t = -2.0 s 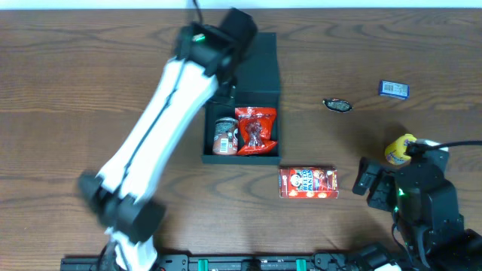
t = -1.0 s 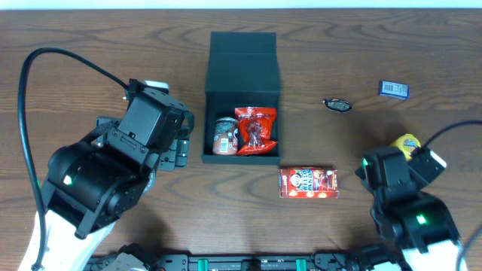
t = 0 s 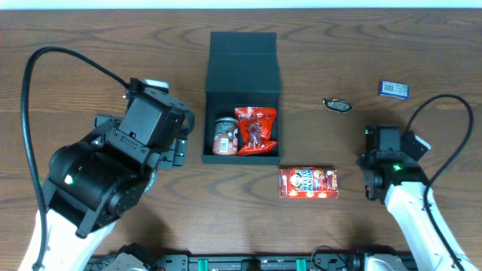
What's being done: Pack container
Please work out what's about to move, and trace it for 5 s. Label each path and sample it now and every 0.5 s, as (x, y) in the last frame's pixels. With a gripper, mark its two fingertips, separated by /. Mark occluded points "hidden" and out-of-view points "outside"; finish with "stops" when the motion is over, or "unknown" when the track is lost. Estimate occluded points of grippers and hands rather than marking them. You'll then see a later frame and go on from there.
yellow candy bottle: hidden hidden hidden (404, 148) hidden hidden hidden (385, 139) (337, 130) (300, 130) (264, 107)
robot's left gripper: (118, 124)/(169, 131) (118, 123)/(170, 131) (119, 122)/(170, 130) (119, 122)/(170, 130) (119, 122)/(170, 130) (119, 122)/(170, 130) (119, 122)/(170, 130) (124, 123)/(174, 131) (128, 126)/(178, 135) (113, 139)/(166, 140) (99, 151)/(153, 146)
robot's right gripper: (378, 156)/(409, 181) (382, 146)/(415, 168) (380, 142)/(411, 163) (380, 137)/(411, 157) (391, 141)/(417, 160) (395, 144)/(412, 156) (390, 143)/(406, 155) (375, 138)/(389, 151) (320, 129)/(340, 133) (288, 133)/(309, 131) (255, 76)/(267, 97)

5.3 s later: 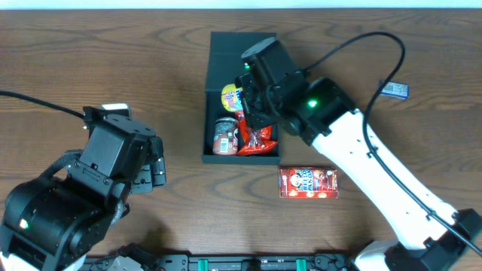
yellow candy bottle: (241, 97) (224, 81) (221, 85) (224, 96) (221, 103) (222, 104) (228, 111) stops
robot's left gripper: (97, 156)/(150, 152) (97, 157)/(150, 152) (96, 157)/(150, 153) (96, 157)/(150, 153) (96, 159)/(149, 155) (96, 159)/(150, 155) (96, 159)/(150, 155) (91, 159)/(145, 154) (83, 158)/(138, 153) (83, 157)/(138, 152) (88, 156)/(143, 151)
robot's right gripper: (239, 83)/(245, 107) (224, 69)/(226, 91) (219, 76)/(221, 96) (222, 88)/(224, 108) (219, 95)/(222, 114) (220, 96)/(223, 115) (218, 83)/(222, 119) (215, 60)/(225, 95) (264, 76)/(305, 91) (310, 173)/(353, 154) (318, 171)/(346, 135)

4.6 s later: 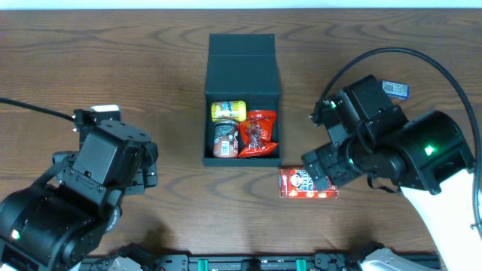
robot's left gripper: (84, 156)/(139, 150) (88, 156)/(143, 152) (95, 159)/(148, 155) (99, 153)/(151, 150) stops
robot's right gripper: (309, 169)/(352, 148) (317, 168)/(343, 132) (327, 192)/(349, 160) (325, 206)/(336, 169) (318, 195)/(328, 159) (311, 199)/(316, 164) (306, 195)/(311, 160) (306, 197)/(311, 162) (307, 200)/(311, 165) (306, 201)/(311, 166) (309, 205)/(313, 174)

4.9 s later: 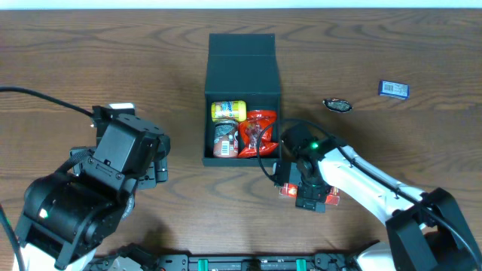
red Hello Panda box: (310, 187) (309, 188) (309, 187) (308, 185) (300, 178) (277, 154) (279, 130) (267, 126) stops
robot's right gripper: (309, 207)/(313, 173) (309, 200)/(312, 179) (308, 191)/(309, 185) (307, 190)/(309, 184) (300, 183)/(303, 177) (263, 168)/(266, 162) (277, 129)/(283, 131) (261, 128)/(266, 129) (252, 134)/(257, 134) (259, 133)/(265, 133) (262, 129)/(267, 129)

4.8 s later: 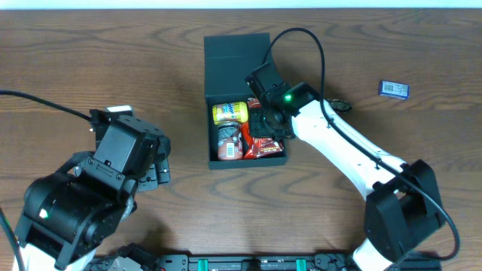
robot's right gripper: (260, 130)/(265, 130) (262, 127)/(267, 126) (262, 129)/(267, 129) (247, 130)/(283, 130) (244, 115)/(283, 113) (236, 119)/(259, 110) (238, 135)/(249, 122) (250, 123)/(260, 111) (248, 126)/(259, 120) (247, 123)/(255, 118) (248, 135)/(258, 126)

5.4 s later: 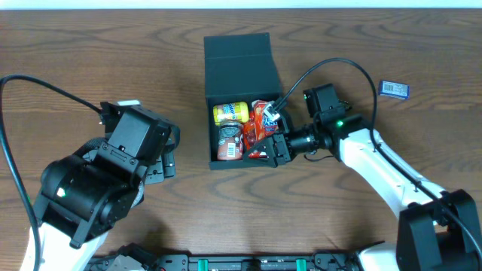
robot's left gripper: (107, 155)/(157, 149) (107, 154)/(157, 149) (107, 154)/(157, 148) (107, 154)/(158, 148) (107, 155)/(157, 149) (107, 155)/(157, 149) (107, 155)/(157, 150) (109, 156)/(159, 151) (113, 158)/(163, 153) (117, 159)/(166, 154) (120, 161)/(169, 156)
robot's right gripper: (244, 158)/(257, 150) (244, 156)/(261, 151) (241, 133)/(253, 123) (241, 127)/(254, 123) (241, 126)/(253, 123) (262, 118)/(278, 101) (319, 131)/(359, 133) (393, 90)/(428, 117) (398, 65)/(425, 97) (408, 63)/(403, 104) (411, 54)/(405, 90)

